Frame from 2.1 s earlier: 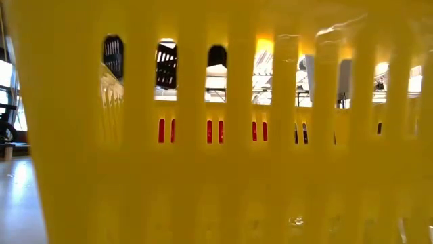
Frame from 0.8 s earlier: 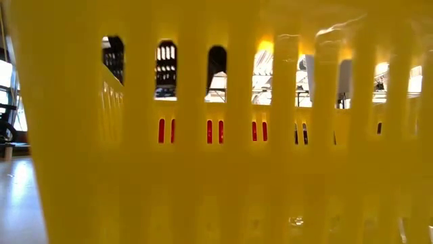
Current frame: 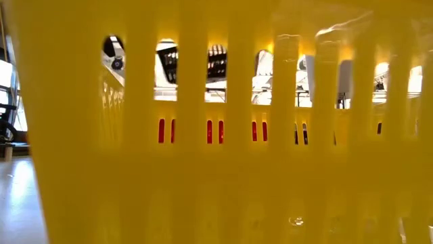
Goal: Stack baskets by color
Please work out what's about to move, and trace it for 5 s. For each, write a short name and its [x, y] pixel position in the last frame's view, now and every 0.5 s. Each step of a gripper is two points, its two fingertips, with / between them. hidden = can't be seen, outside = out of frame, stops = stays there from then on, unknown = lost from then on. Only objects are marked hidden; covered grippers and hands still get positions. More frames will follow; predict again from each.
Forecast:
black slotted basket: [202, 62] [244, 70] [273, 81] [303, 91] [315, 100] [315, 103] [315, 108] [314, 116] [313, 127] stops
right gripper: [233, 64]/[239, 68] [275, 65]/[280, 70] [297, 78]/[303, 82] [320, 92]/[325, 95] [328, 102]/[334, 104] [328, 105]/[333, 108] [327, 110]/[333, 112] [326, 116]/[332, 118] [324, 123]/[331, 125] [320, 124]/[334, 126] [318, 110]/[334, 114]

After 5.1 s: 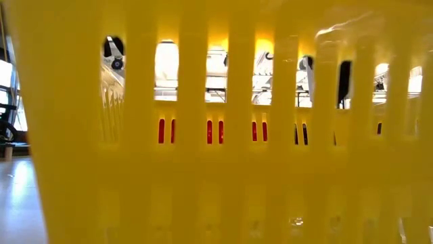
left gripper: [109, 56]/[129, 60] [109, 57]/[128, 60] [112, 57]/[130, 59] [118, 57]/[135, 55] [124, 57]/[140, 52] [124, 57]/[140, 52] [124, 57]/[140, 52] [127, 55]/[142, 50] stops
right gripper: [318, 106]/[334, 110] [342, 89]/[356, 92] [356, 79]/[369, 81] outside outside outside outside outside outside outside outside

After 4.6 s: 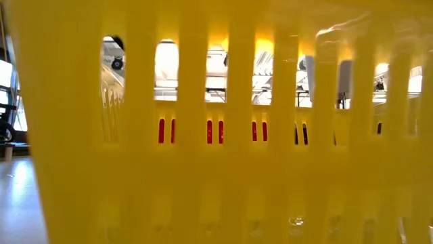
yellow slotted basket: hidden hidden hidden [373, 93] [316, 82] [280, 65] [250, 47] [237, 42] [225, 75] hidden hidden
right gripper: outside outside outside [386, 76]/[392, 78] [332, 64]/[338, 67] [294, 49]/[301, 52] [261, 32]/[268, 36] [247, 28]/[254, 32] [239, 62]/[246, 65] [236, 87]/[243, 91] [237, 98]/[244, 101]

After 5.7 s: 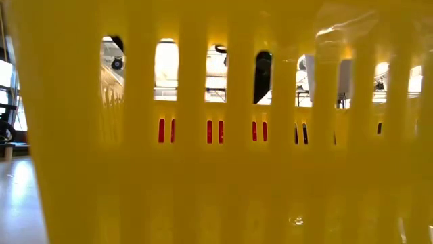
left gripper: [127, 56]/[141, 52] [127, 56]/[141, 52] [127, 56]/[141, 52] [127, 56]/[141, 52] [127, 56]/[141, 52] [127, 56]/[141, 52] [122, 60]/[139, 55] [105, 67]/[126, 62] [80, 70]/[103, 64] [55, 73]/[81, 66] [38, 81]/[62, 74]
right gripper: [238, 113]/[245, 117] [239, 117]/[247, 120] [238, 111]/[247, 115] [237, 100]/[244, 105] [237, 110]/[248, 114] [236, 119]/[252, 124] [234, 108]/[251, 113] [234, 90]/[249, 94] [235, 83]/[249, 87] [236, 76]/[250, 80] [243, 70]/[258, 74]

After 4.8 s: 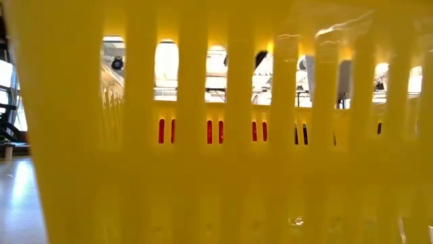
red slotted basket: hidden hidden hidden [47, 89] [134, 46] [161, 36] [180, 43] [187, 76] [192, 95] [195, 106] [197, 113]
left gripper: [41, 75]/[68, 68] [35, 90]/[55, 83] [30, 98]/[42, 91] [43, 72]/[51, 68] [111, 31]/[119, 27] [139, 22]/[147, 19] [162, 29]/[170, 26] [178, 59]/[186, 56] [185, 79]/[193, 76] [187, 90]/[195, 87] [188, 94]/[196, 90]
right gripper: [236, 71]/[250, 76] [254, 67]/[269, 71] [269, 64]/[284, 67] outside outside outside outside outside outside outside outside

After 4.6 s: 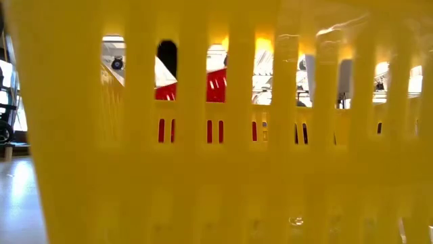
red slotted basket: [195, 108] [198, 114] [195, 115] [194, 104] [194, 104] [191, 113] [188, 113] [196, 108] [191, 129] [189, 139] [189, 139]
left gripper: [187, 92]/[196, 89] [188, 94]/[196, 91] [184, 98]/[199, 94] [184, 87]/[196, 84] [185, 86]/[196, 83] [184, 95]/[197, 90] [182, 95]/[197, 91] [181, 94]/[196, 90] [182, 100]/[198, 96] [177, 92]/[198, 89] outside

